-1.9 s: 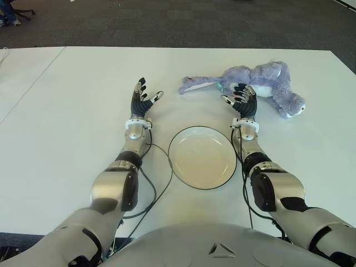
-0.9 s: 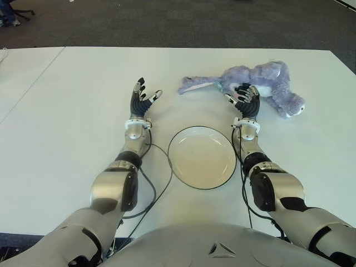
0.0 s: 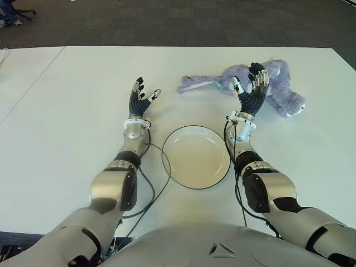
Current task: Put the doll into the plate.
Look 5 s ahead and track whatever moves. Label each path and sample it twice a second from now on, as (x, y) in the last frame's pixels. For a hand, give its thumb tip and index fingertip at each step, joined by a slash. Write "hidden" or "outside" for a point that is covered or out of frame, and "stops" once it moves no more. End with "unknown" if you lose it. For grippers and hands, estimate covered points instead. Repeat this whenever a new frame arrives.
purple plush bunny doll: (257, 86) (257, 86) (257, 86) (257, 86) (259, 87) (262, 88) (265, 90) (265, 90) (263, 90) (254, 90) (246, 89)
left robot hand: (160, 90)/(141, 78) (160, 90)/(141, 78) (160, 90)/(141, 78) (159, 89)/(141, 78) (157, 88)/(140, 78) (155, 86)/(140, 78) stops
right robot hand: (234, 77)/(253, 63) (244, 68)/(259, 54) (255, 58)/(265, 44) (261, 72)/(277, 46) (271, 82)/(282, 56) (282, 92)/(286, 68) (291, 99)/(291, 77) (290, 100)/(291, 81) (288, 101)/(291, 86) (278, 101)/(282, 88) (269, 100)/(274, 85)

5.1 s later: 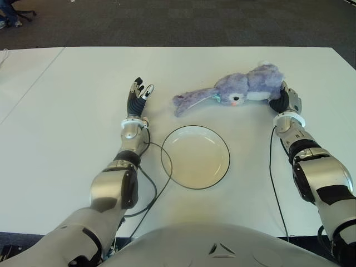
purple plush bunny doll: (245, 89) (242, 86) (248, 72) (259, 56) (265, 52) (267, 55) (254, 75) (229, 108) (203, 141) (191, 158) (192, 161)
cream plate with dark rim: (196, 157) (196, 157) (196, 157) (196, 157) (196, 157) (196, 157) (195, 157) (193, 158) (191, 158) (185, 160) (180, 162)
right robot hand: (267, 100)/(273, 85) (266, 95)/(272, 77) (274, 75)/(280, 53) (296, 45)/(301, 18) (307, 37)/(312, 6) (311, 40)/(317, 7) (292, 58)/(298, 26) (260, 88)/(264, 59) (227, 119)/(229, 92) (212, 134)/(213, 110) (212, 137)/(211, 114)

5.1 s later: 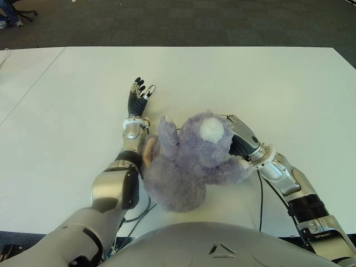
purple plush bunny doll: (192, 161) (193, 161) (193, 159) (196, 154) (198, 154) (200, 152) (204, 147) (207, 143) (209, 141) (213, 136) (212, 136)
right robot hand: (212, 138)/(211, 115) (212, 138)/(211, 116) (213, 137)/(212, 115) (216, 133)/(214, 112) (215, 133)/(210, 114) (215, 133)/(210, 114) (219, 130)/(212, 112) (223, 127)/(217, 108) (224, 125)/(217, 107) (227, 120)/(221, 102) (226, 120)/(219, 101)

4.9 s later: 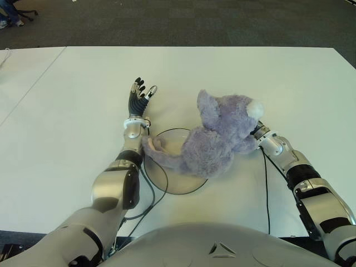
purple plush bunny doll: (214, 135) (206, 141) (197, 148) (193, 150) (191, 150) (191, 149) (191, 149) (196, 147) stops
right robot hand: (228, 120)/(221, 101) (217, 122)/(209, 101) (205, 124)/(196, 103) (201, 125)/(192, 106) (199, 125)/(190, 107) (199, 125)/(190, 106) (199, 125)/(191, 106) (201, 123)/(194, 105) (203, 122)/(195, 103) stops

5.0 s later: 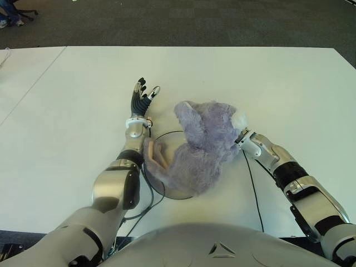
purple plush bunny doll: (198, 146) (202, 145) (209, 142) (225, 126) (236, 122) (239, 122) (239, 122) (242, 121) (247, 127) (254, 141) (257, 155)
right robot hand: (205, 123)/(197, 105) (206, 118)/(198, 98) (209, 108)/(201, 85) (219, 80)/(214, 51) (226, 69)/(222, 40) (228, 69)/(225, 39) (228, 69)/(224, 39) (229, 68)/(224, 39) (229, 62)/(223, 35) (227, 50)/(219, 28) (236, 40)/(228, 18)

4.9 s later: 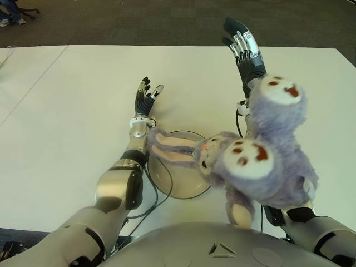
purple plush bunny doll: (256, 155) (259, 151) (262, 148) (265, 144) (258, 127) (250, 118) (245, 123) (245, 123) (244, 123) (234, 134) (224, 149)
cream plate with dark rim: (182, 165) (183, 165) (184, 165) (186, 165) (187, 165) (188, 165) (188, 165) (188, 165) (188, 165) (187, 174) (184, 187)
right robot hand: (235, 41)/(226, 18) (243, 38)/(237, 15) (248, 37)/(243, 13) (256, 43)/(249, 19) (273, 43)/(279, 20) (280, 50)/(291, 30) (278, 53)/(287, 33) (275, 56)/(285, 33) (267, 62)/(281, 38) (244, 80)/(254, 59) (220, 95)/(226, 75)

